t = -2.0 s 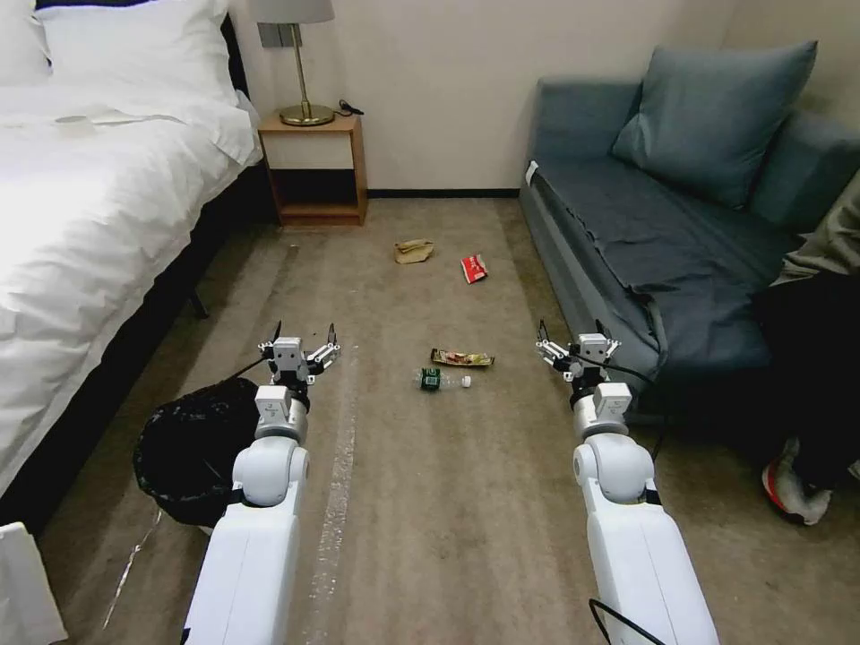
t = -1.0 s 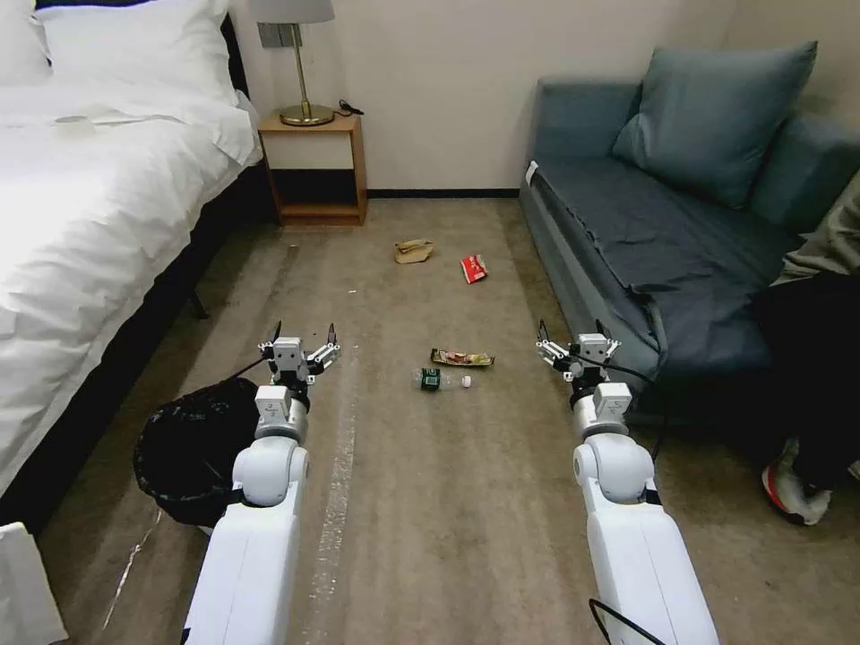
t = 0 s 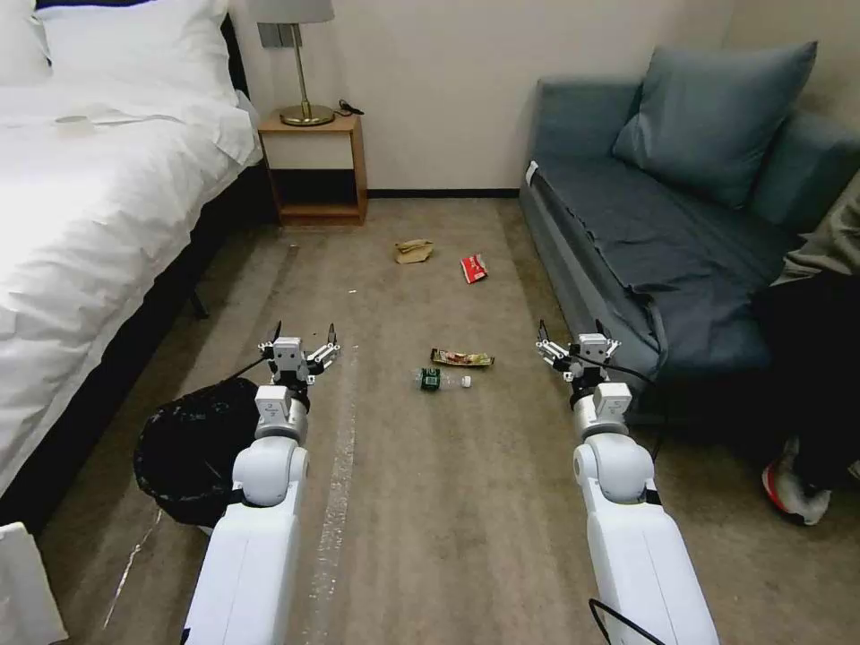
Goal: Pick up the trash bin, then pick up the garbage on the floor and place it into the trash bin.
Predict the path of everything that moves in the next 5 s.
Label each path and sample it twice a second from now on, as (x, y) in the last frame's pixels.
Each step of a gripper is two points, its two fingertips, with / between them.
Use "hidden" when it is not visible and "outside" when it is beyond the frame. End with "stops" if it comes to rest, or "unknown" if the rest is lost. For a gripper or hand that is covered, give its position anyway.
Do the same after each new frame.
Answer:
white trash bin with black liner: (214, 460) (214, 460) (214, 460) (214, 460) (214, 460) (214, 460) (217, 461) (218, 462) (222, 461) (239, 454) (251, 438)
robot's left gripper: (279, 329)/(332, 329) (280, 382)/(339, 381) (237, 389)/(300, 382) (157, 447)/(218, 414) (139, 484)/(190, 435) (134, 512)/(178, 459) (164, 501)/(199, 457) (173, 504)/(187, 486) (178, 502)/(179, 500) (184, 484)/(185, 482) (188, 436)/(189, 436)
robot's right gripper: (596, 322)/(541, 323) (643, 395)/(583, 393) (646, 385)/(584, 390) (633, 389)/(572, 394) (631, 394)/(571, 398) (627, 399)/(567, 402) (629, 401)/(570, 404) (628, 398)/(569, 401) (628, 397)/(569, 399) (626, 394)/(567, 394) (611, 385)/(552, 389)

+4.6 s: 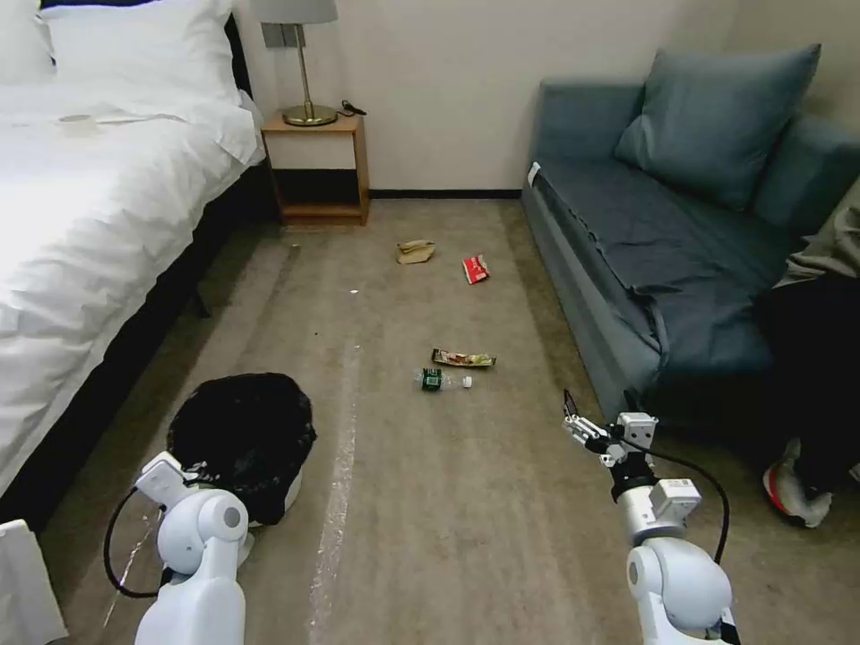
white trash bin with black liner: (242, 453) (253, 434) (264, 414) (270, 399) stops
plastic bottle with green label: (442, 380) (442, 380) (441, 380) (441, 380) (440, 382) (440, 392) (441, 412) (441, 430) (441, 443) (441, 456) (441, 479)
long yellow snack wrapper: (464, 359) (463, 359) (463, 359) (462, 359) (462, 360) (461, 369) (463, 386) (464, 402) (465, 414) (466, 425) (468, 445)
robot's left gripper: (189, 473)/(190, 473) (192, 428)/(193, 427) (194, 400)/(196, 400) (199, 395)/(200, 394) (189, 399)/(191, 399) stops
robot's right gripper: (624, 392)/(566, 392) (606, 384)/(548, 388) (595, 378)/(537, 384) (591, 380)/(533, 385) (595, 382)/(537, 387) (595, 383)/(537, 389) (595, 385)/(538, 390) (593, 386)/(536, 391) (591, 387)/(533, 393) (588, 387)/(531, 393) (584, 389)/(527, 396)

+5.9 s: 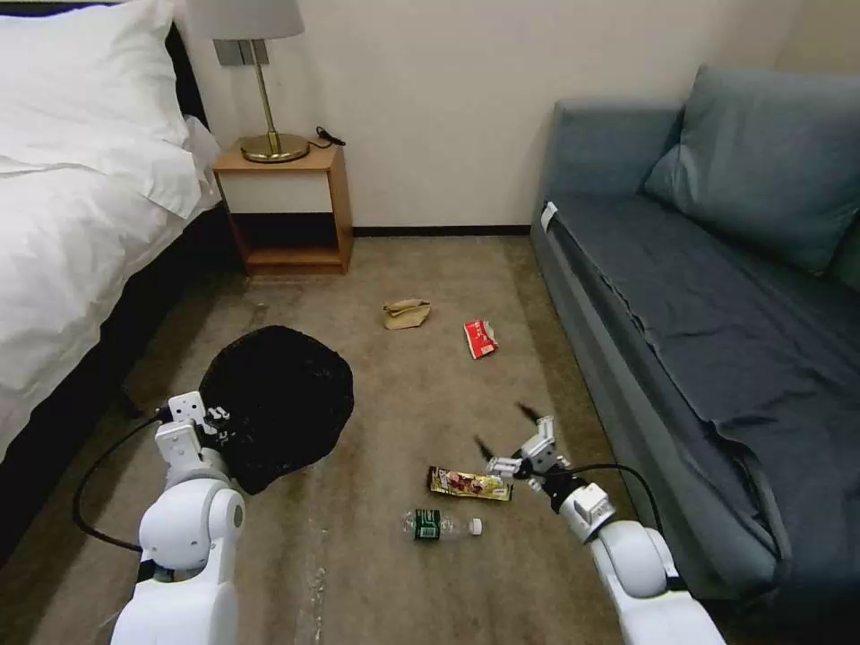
white trash bin with black liner: (275, 408) (280, 420) (284, 424) (283, 426) (282, 430) (282, 433) (282, 433) (286, 428) (292, 423) (298, 418) (308, 417)
plastic bottle with green label: (441, 525) (441, 525) (441, 525) (441, 525) (441, 525) (441, 525) (441, 528) (443, 525) (431, 451) (417, 360) (361, 366)
robot's left gripper: (206, 403)/(207, 403) (209, 411)/(210, 411) (216, 415)/(217, 415) (214, 419)/(215, 419) (213, 421)/(214, 420) (212, 424)/(213, 423) (213, 424)/(214, 424) (216, 420)/(218, 419) (222, 416)/(223, 416) (232, 410)/(233, 410) (237, 411)/(238, 410)
robot's right gripper: (514, 408)/(473, 442) (459, 461)/(443, 511) (439, 497)/(433, 549) (432, 501)/(429, 551) (435, 499)/(431, 547) (436, 505)/(431, 552) (435, 519)/(432, 543) (437, 522)/(435, 533) (426, 465)/(421, 474) (412, 352)/(403, 359) (330, 341)/(320, 348)

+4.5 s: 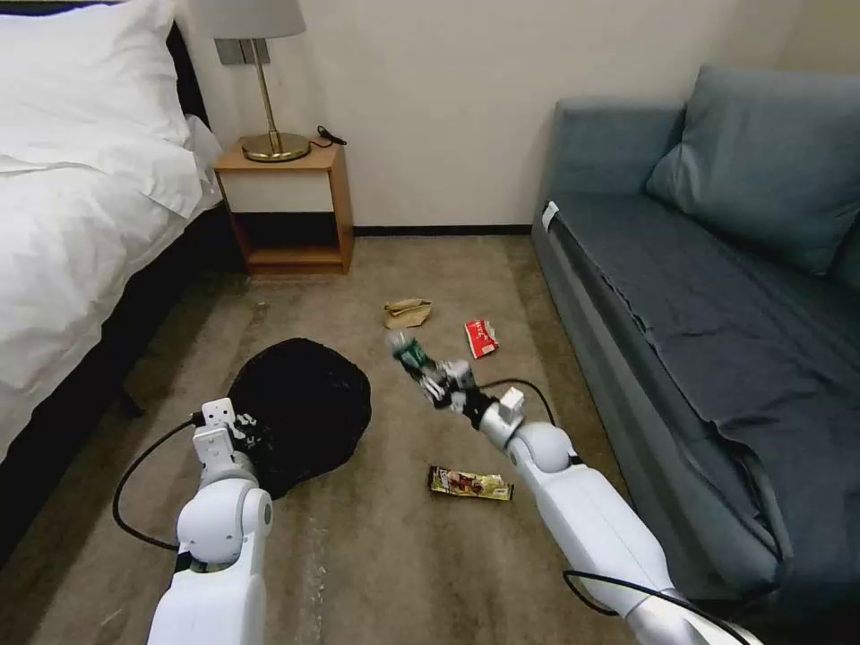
white trash bin with black liner: (298, 418) (308, 417) (317, 417) (313, 417) (308, 417) (304, 417) stops
plastic bottle with green label: (417, 360) (361, 366) (305, 372) (298, 413) (293, 445) (291, 444) stops
robot's left gripper: (232, 410)/(233, 410) (237, 411)/(238, 410) (252, 409)/(253, 408) (245, 410)/(246, 410) (241, 408)/(242, 408) (239, 409)/(240, 409) (233, 411)/(234, 411) stops
robot's right gripper: (412, 352)/(403, 359) (330, 341)/(320, 348) (309, 377)/(298, 386) (319, 373)/(288, 402) (360, 320)/(319, 352) (424, 376)/(398, 412) (447, 438)/(435, 479) (475, 452)/(459, 490) (497, 465)/(479, 501) (497, 480)/(480, 510) (489, 488)/(480, 504)

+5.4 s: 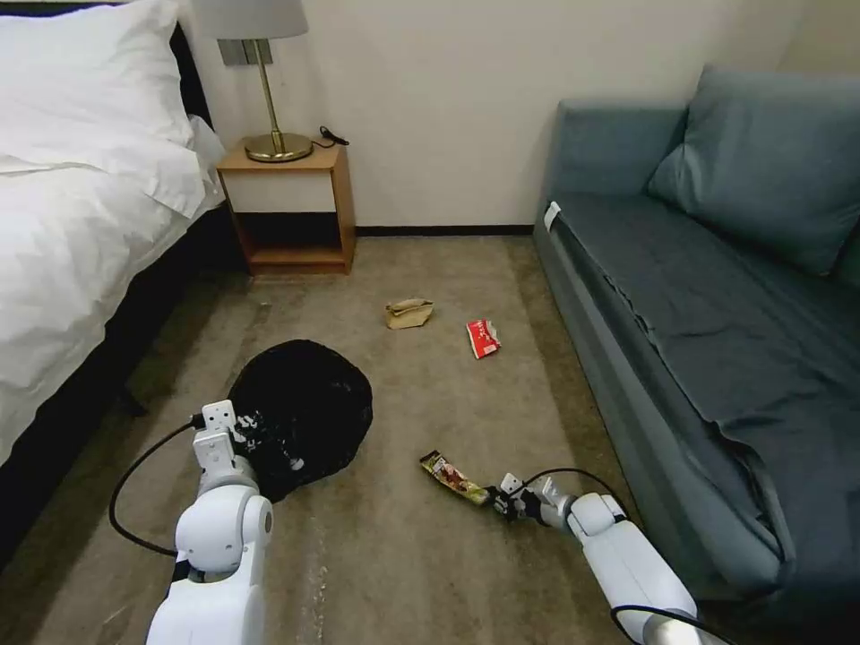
long yellow snack wrapper: (456, 478) (456, 480) (456, 481) (456, 481) (456, 481) (455, 481) (454, 481) (453, 479) (456, 473) (458, 467) (435, 434)
robot's right gripper: (487, 493)/(484, 497) (485, 493)/(485, 494) (472, 471)/(472, 472) (458, 467)/(446, 485) (461, 477)/(439, 512) (465, 470)/(442, 504) (471, 464)/(446, 496) (475, 466)/(452, 493) (468, 473)/(458, 485) (464, 478)/(464, 478) (459, 429)/(458, 430)

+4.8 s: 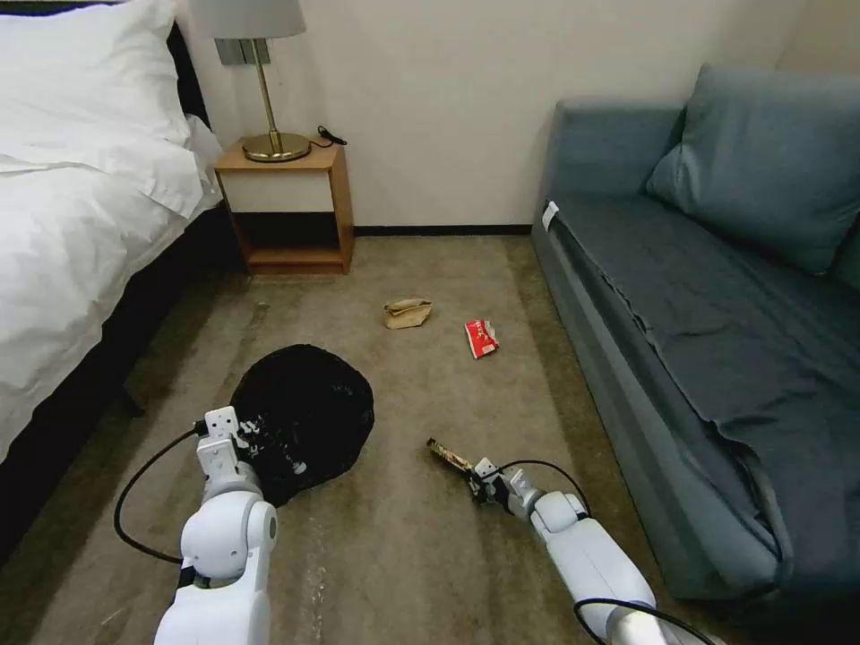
white trash bin with black liner: (301, 425) (307, 420) (313, 415) (313, 414) (313, 413) (313, 412) (311, 410) (310, 408) stops
plastic bottle with green label: (288, 451) (294, 447) (300, 442) (300, 441) (300, 440) (299, 439) (298, 437) (296, 435) stops
long yellow snack wrapper: (460, 464) (397, 390) (335, 317) (324, 359) (313, 401) (306, 425) (304, 423) (303, 420) stops
robot's left gripper: (235, 416)/(236, 415) (246, 408)/(247, 407) (248, 406)/(250, 406) (249, 405)/(250, 405) (249, 406)/(250, 405) (247, 404)/(249, 404) (249, 397)/(250, 397) (249, 398)/(250, 398) (241, 399)/(242, 398) stops
robot's right gripper: (460, 467)/(460, 467) (443, 362)/(443, 362) (344, 338)/(344, 338) (316, 375)/(316, 375) (314, 403)/(305, 409) (342, 363)/(305, 385) (477, 330)/(428, 337) (524, 359)/(476, 362) stops

